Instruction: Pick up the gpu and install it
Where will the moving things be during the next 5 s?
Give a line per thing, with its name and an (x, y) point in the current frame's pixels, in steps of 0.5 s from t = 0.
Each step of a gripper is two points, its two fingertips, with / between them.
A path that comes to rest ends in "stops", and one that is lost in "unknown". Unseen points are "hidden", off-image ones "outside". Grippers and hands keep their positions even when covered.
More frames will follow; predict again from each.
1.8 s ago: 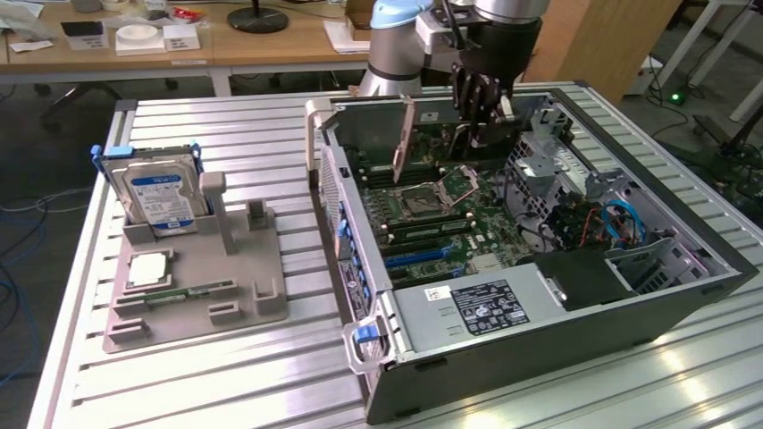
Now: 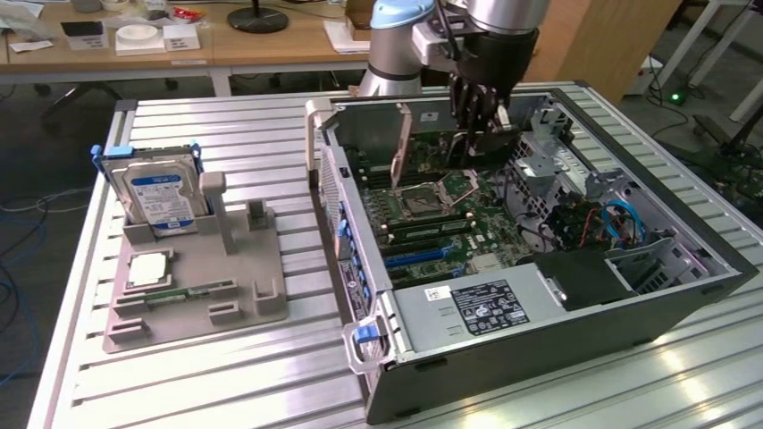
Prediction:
graphics card with metal bracket: (453, 147) (452, 151) (451, 155) (450, 159) (446, 164) (444, 171) (443, 177) (442, 183) (442, 187) (441, 191) (437, 196)
gripper: (461, 157)/(466, 166) (463, 160)/(468, 169) (464, 162)/(470, 172) (461, 167)/(466, 177) (456, 173)/(461, 182) (456, 180)/(461, 190) (453, 186)/(458, 196) (452, 192)/(458, 202) (454, 195)/(459, 205) (455, 197)/(460, 207) (452, 202)/(457, 212)

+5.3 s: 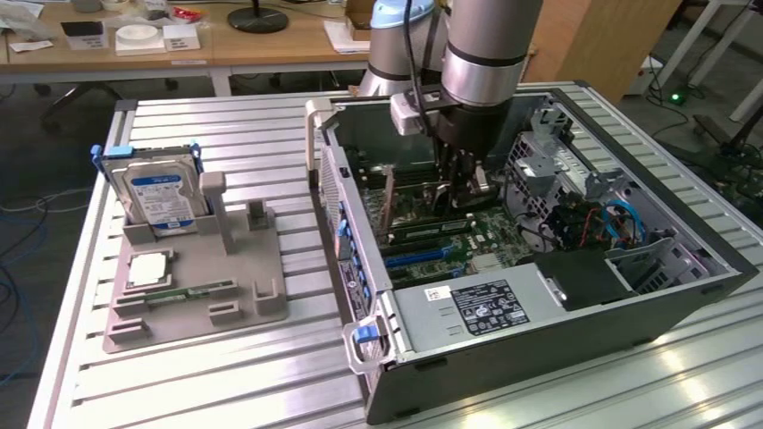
graphics card with metal bracket: (435, 199) (435, 203) (433, 208) (430, 212) (429, 215) (427, 219) (427, 219) stops
gripper: (446, 204)/(451, 214) (447, 210)/(452, 220) (445, 215)/(450, 225) (441, 219)/(446, 229) (439, 223)/(443, 233) (436, 225)/(440, 235) (436, 226)/(440, 237) stops

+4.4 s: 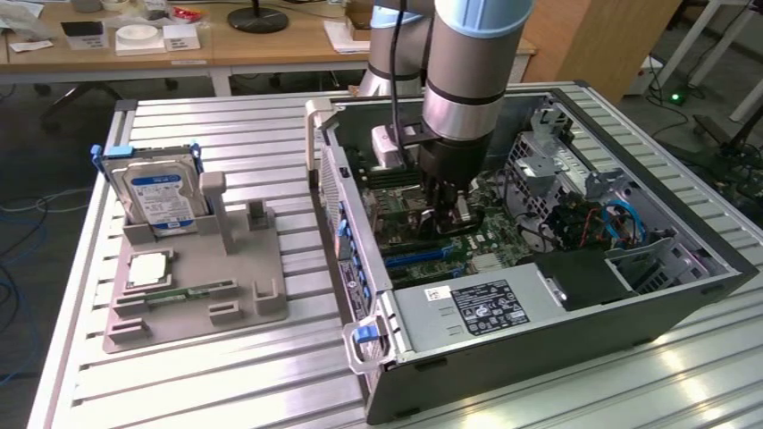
graphics card with metal bracket: (423, 222) (423, 223) (423, 225) (423, 227) (423, 228) (423, 230) (422, 232) (421, 234) stops
gripper: (432, 228)/(437, 238) (431, 229)/(436, 240) (432, 232)/(436, 242) (431, 233)/(436, 243) (431, 234)/(435, 245) (430, 236)/(434, 246) (430, 237)/(434, 248) (428, 239)/(433, 249) (426, 240)/(430, 251) stops

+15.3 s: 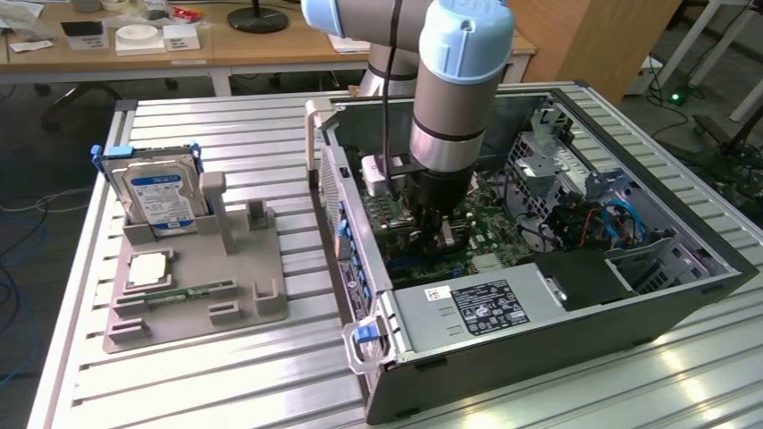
gripper: (420, 247)/(424, 257) (420, 248)/(424, 258) (419, 249)/(423, 259) (419, 249)/(423, 260) (419, 249)/(423, 260) (419, 249)/(422, 260) (418, 247)/(423, 261) (419, 244)/(424, 258) (422, 234)/(427, 248) (425, 223)/(431, 237) (426, 221)/(431, 233)

